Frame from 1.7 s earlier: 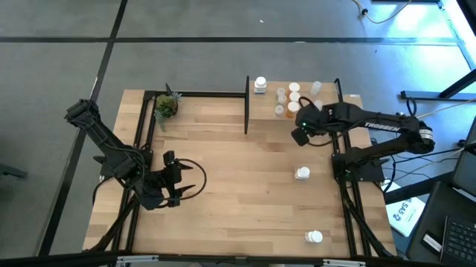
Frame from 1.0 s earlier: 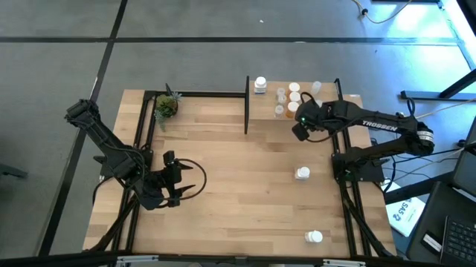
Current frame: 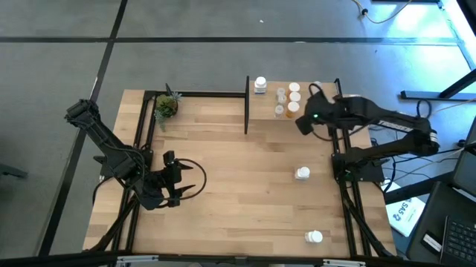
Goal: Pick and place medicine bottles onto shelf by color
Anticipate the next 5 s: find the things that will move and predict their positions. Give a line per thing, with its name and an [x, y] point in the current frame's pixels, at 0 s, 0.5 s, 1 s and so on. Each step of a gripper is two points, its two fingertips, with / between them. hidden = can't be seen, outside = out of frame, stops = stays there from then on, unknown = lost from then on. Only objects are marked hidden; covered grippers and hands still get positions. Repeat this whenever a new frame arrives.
robot's right gripper: [310, 112]/[310, 111] [328, 112]/[328, 112] [324, 109]/[324, 109] [323, 109]/[323, 109] [322, 104]/[322, 104] [321, 100]/[321, 100] [311, 118]/[311, 118] [313, 173]/[313, 173] [309, 182]/[309, 179] [305, 180]/[304, 169] [310, 179]/[308, 168]

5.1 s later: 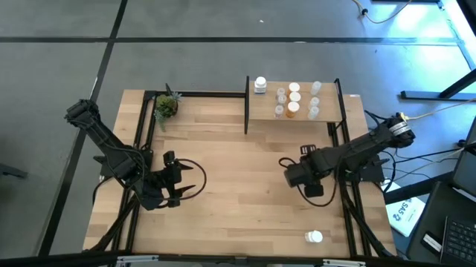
robot's right gripper: [308, 178]/[307, 167] [304, 175]/[303, 165] [304, 176]/[303, 166] [299, 178]/[299, 168] [302, 177]/[303, 163] [302, 179]/[303, 165] [303, 179]/[305, 165] [302, 180]/[303, 167] [301, 179]/[302, 169] [291, 180]/[292, 172] [279, 169]/[282, 160]

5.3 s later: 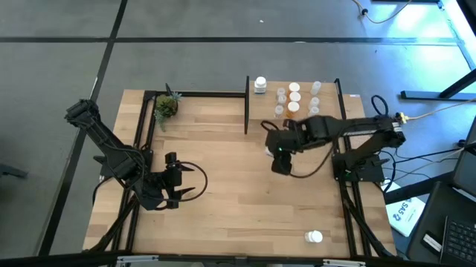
white square medicine bottle: [271, 150] [257, 122] [256, 107] [257, 99] [257, 99] [257, 99] hidden hidden hidden hidden hidden
robot's right gripper: [274, 155]/[276, 146] [259, 129]/[261, 120] [259, 107]/[261, 98] [258, 103]/[260, 95] [258, 103]/[260, 95] [258, 103]/[260, 95] [258, 104]/[260, 96] [258, 105]/[260, 95] [258, 99]/[259, 88] [262, 109]/[262, 100] [261, 120]/[261, 119]

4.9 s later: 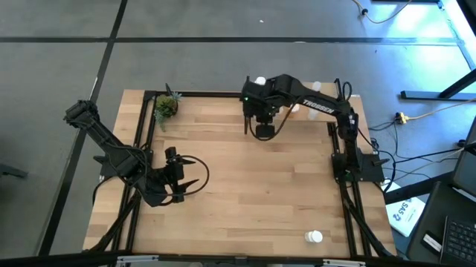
robot's left gripper: [196, 164]/[199, 179] [196, 163]/[199, 179] [196, 163]/[199, 179] [196, 165]/[199, 181] [196, 165]/[199, 181] [196, 165]/[198, 181] [196, 165]/[198, 181] [199, 177]/[199, 194] [197, 184]/[195, 202] [198, 199]/[192, 217] [198, 199]/[192, 217]
robot's right gripper: [260, 118]/[260, 116] [265, 118]/[265, 118] [265, 113]/[265, 112] [266, 106]/[266, 106] [265, 105]/[265, 105] [267, 115]/[267, 115] [273, 144]/[273, 144] [292, 193]/[292, 193] [313, 217]/[313, 217] [316, 224]/[316, 223] [317, 228]/[316, 220]

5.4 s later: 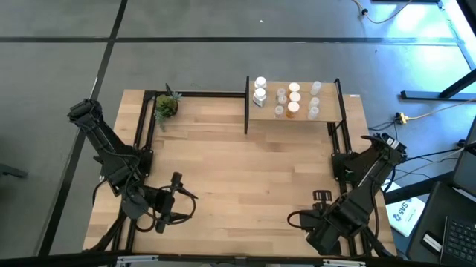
robot's right gripper: [319, 231]/[317, 219] [322, 239]/[320, 227] [322, 240]/[319, 228] [327, 245]/[324, 228] [320, 243]/[319, 225] [319, 246]/[318, 228] [318, 244]/[317, 227] [315, 243]/[314, 230] [309, 239]/[308, 228] [284, 225]/[282, 215] [267, 196]/[264, 187]

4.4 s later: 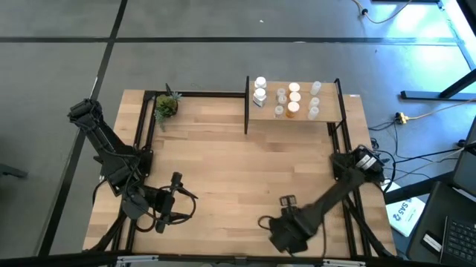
white square medicine bottle: hidden hidden hidden [257, 116] [258, 110] [257, 107] stops
robot's left gripper: [198, 199]/[192, 217] [198, 199]/[192, 217] [198, 199]/[192, 217] [204, 182]/[203, 200] [210, 163]/[212, 180] [211, 150]/[216, 166] stops
robot's right gripper: [291, 228]/[289, 218] [267, 203]/[263, 194] [260, 177]/[258, 167] [256, 140]/[257, 130] [262, 114]/[264, 105] [259, 113]/[260, 105] stops

